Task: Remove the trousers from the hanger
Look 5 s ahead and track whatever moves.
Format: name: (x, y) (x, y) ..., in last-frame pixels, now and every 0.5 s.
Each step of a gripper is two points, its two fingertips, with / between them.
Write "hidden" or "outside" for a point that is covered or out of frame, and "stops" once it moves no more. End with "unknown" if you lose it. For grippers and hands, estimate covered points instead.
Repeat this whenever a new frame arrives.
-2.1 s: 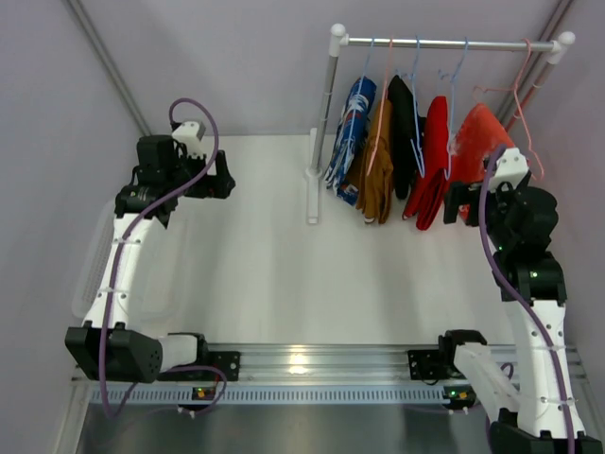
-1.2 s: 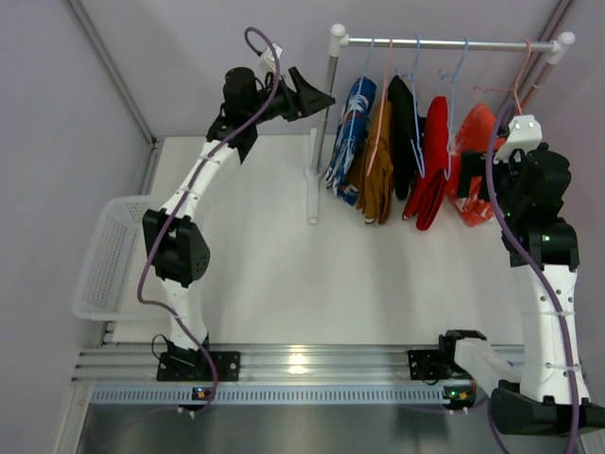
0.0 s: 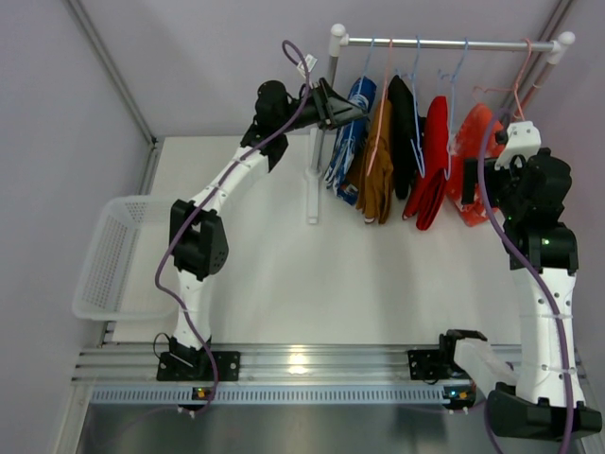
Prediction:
blue patterned trousers: (350, 140) (350, 140) (350, 139) (349, 136) (348, 133) (336, 125) (324, 169) (310, 178) (302, 161) (285, 163) (297, 178)
light blue wire hanger: (354, 115) (354, 115) (354, 113) (353, 109) (352, 103) (336, 95) (315, 143) (303, 156) (289, 153) (286, 152) (295, 159)
robot's left gripper: (361, 114)/(365, 111) (364, 121)/(365, 118) (366, 116)/(366, 116) (368, 103)/(368, 103) (364, 102)/(364, 102) (346, 105)/(346, 105) (325, 156)/(325, 156) (313, 169)/(313, 169) (302, 171)/(302, 171) (297, 167)/(297, 167) (305, 172)/(305, 172)
robot's right gripper: (467, 178)/(511, 173) (466, 178)/(510, 173) (466, 178)/(511, 173) (464, 181)/(508, 175) (457, 180)/(499, 174) (450, 168)/(490, 162) (417, 144)/(447, 137) (334, 141)/(350, 144) (274, 139)/(287, 149) (280, 139)/(291, 147) (305, 128)/(313, 136)

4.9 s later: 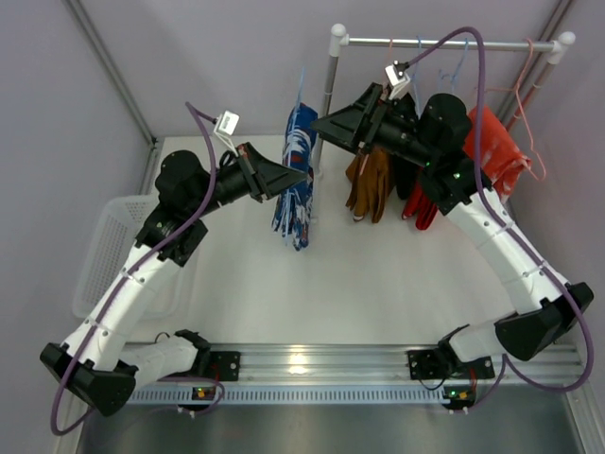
blue patterned trousers: (297, 177) (295, 181) (297, 183) (298, 190) (297, 182) (285, 184) (288, 180) (285, 181) (283, 175) (271, 173) (256, 156)
light blue wire hanger: (294, 159) (298, 162) (296, 159) (295, 159) (293, 149) (283, 151) (281, 151) (281, 151) (282, 153) (290, 153) (284, 163)
robot's left gripper: (304, 172)/(304, 172) (310, 178)/(310, 178) (300, 169)/(306, 172) (219, 186)/(253, 198) (229, 218)/(260, 239) (247, 196)/(277, 215) (245, 181)/(274, 194) (247, 171)/(279, 185) (264, 169)/(265, 170) (250, 144)/(253, 145) (235, 111)/(238, 112)
robot's right gripper: (309, 127)/(318, 134) (269, 129)/(275, 138) (270, 134)/(271, 135) (269, 130)/(271, 131) (263, 120)/(264, 121) (254, 123)/(256, 125) (253, 123)/(255, 125) (252, 125)/(253, 126) (253, 127)/(254, 128) (282, 146)/(283, 147) (292, 155)/(292, 155)

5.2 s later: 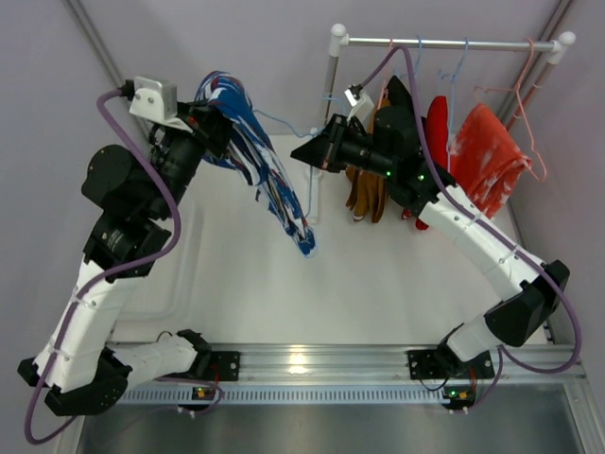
blue patterned trousers: (251, 149) (194, 97) (118, 170) (73, 277) (83, 261) (128, 252) (145, 252) stops
light blue wire hanger: (282, 166) (285, 173) (285, 174) (285, 175) (282, 174) (283, 175) (310, 172) (343, 167) (349, 159) (306, 150) (273, 150)
robot's left gripper: (228, 93)/(231, 94) (143, 18)/(147, 18) (46, 123)/(50, 122) (35, 240)/(38, 238) (50, 220)/(52, 218) (132, 224)/(134, 224) (143, 221)/(180, 223) (162, 192)/(201, 200) (186, 175)/(217, 187) (243, 163)/(267, 179) (259, 174)/(284, 185)
robot's right gripper: (292, 155)/(292, 155) (286, 169)/(286, 169) (287, 169)/(287, 169) (286, 169)/(286, 169) (283, 168)/(283, 168) (284, 170)/(284, 170) (307, 165)/(307, 165) (349, 163)/(349, 163) (369, 147)/(369, 147) (301, 139)/(301, 139) (271, 142)/(271, 142)

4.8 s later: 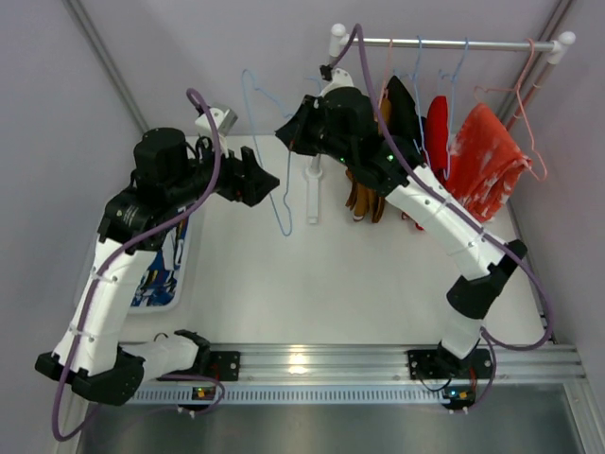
light blue wire hanger: (275, 144) (270, 153) (266, 149) (270, 152) (310, 157) (327, 127) (344, 109) (341, 100) (349, 104) (335, 100) (338, 99)
robot's left gripper: (250, 167)/(277, 180) (267, 170)/(286, 176) (282, 177)/(282, 177) (274, 172)/(274, 172) (315, 183)/(315, 183) (335, 131)/(335, 131) (348, 121)/(348, 121) (346, 114)/(346, 113) (339, 114)/(350, 109) (288, 87)/(310, 97) (227, 114)/(263, 124)
robot's right gripper: (276, 134)/(276, 134) (268, 142)/(268, 142) (257, 141)/(281, 144) (283, 170)/(311, 163) (368, 135)/(396, 133) (395, 124)/(423, 127) (408, 126)/(435, 131) (409, 131)/(435, 137) (405, 136)/(430, 142) (400, 128)/(415, 138) (375, 110)/(385, 123)

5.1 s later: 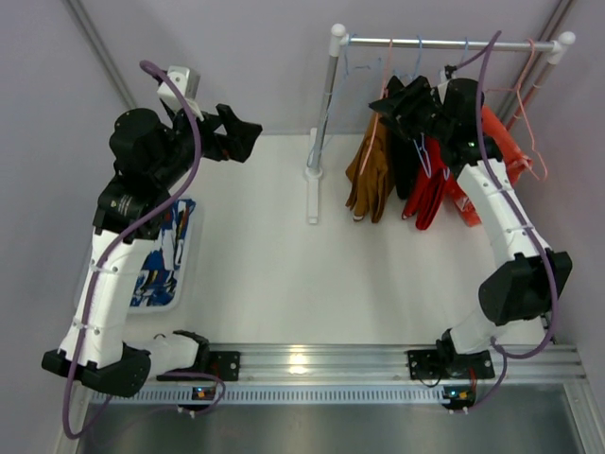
brown trousers: (372, 165) (371, 162) (371, 161) (368, 150) (366, 139) (375, 156) (371, 179) (366, 190) (366, 185) (366, 183) (365, 178)
pink wire hanger: (378, 108) (381, 108) (380, 108) (383, 103) (387, 98) (396, 130) (388, 143) (382, 149) stops
robot's left gripper: (222, 117)/(258, 125) (224, 126)/(259, 132) (224, 128)/(259, 134) (225, 133)/(260, 135) (230, 132)/(264, 134) (247, 167)/(276, 181) (277, 204)/(303, 232) (319, 210)/(347, 236) (328, 196)/(359, 219) (340, 185)/(371, 209) (335, 170)/(363, 189)
robot's right gripper: (370, 107)/(378, 119) (359, 103)/(363, 111) (356, 109)/(356, 109) (354, 101)/(354, 101) (360, 95)/(360, 95) (369, 126)/(369, 126) (362, 140)/(362, 140) (353, 143)/(353, 143) stops

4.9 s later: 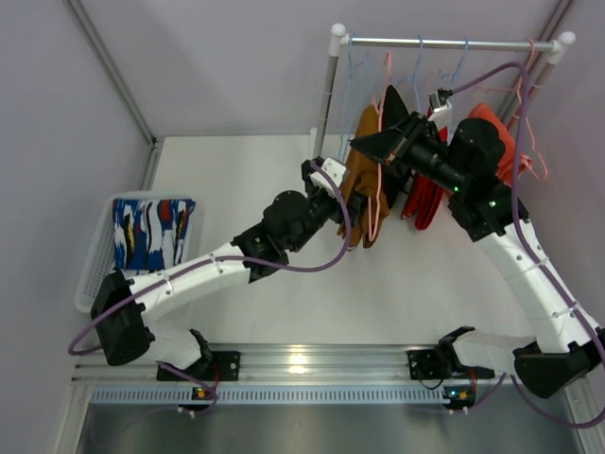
light blue wire hanger: (350, 103) (342, 101) (340, 100) (337, 99) (337, 99) (340, 100) (337, 98) (341, 100) (344, 101) (341, 101) (348, 103)
brown trousers: (365, 180) (365, 168) (372, 158) (370, 165) (367, 169) (367, 125) (322, 92) (206, 166) (88, 243) (79, 274) (112, 260)
pink wire hanger: (379, 148) (383, 149) (385, 148) (395, 151) (401, 155) (403, 167) (412, 175) (401, 174) (390, 172) (388, 169) (384, 170)
robot's left gripper: (336, 173)/(366, 192) (345, 159)/(371, 184) (369, 168)/(369, 168) (358, 164)/(358, 164) (363, 152)/(363, 153) (356, 68)/(356, 68) (300, 39)/(300, 40) (90, 74)/(91, 74) (44, 210)/(44, 209) (63, 245)/(64, 245) (119, 218)/(119, 218)
robot's right gripper: (351, 142)/(351, 142) (354, 146)/(354, 146) (356, 144)/(356, 144) (387, 143)/(387, 143) (392, 155)/(392, 155) (394, 168)/(394, 168) (391, 172)/(391, 172) (389, 173)/(389, 173) (371, 174)/(371, 174) (367, 169)/(367, 169) (364, 170)/(364, 170)

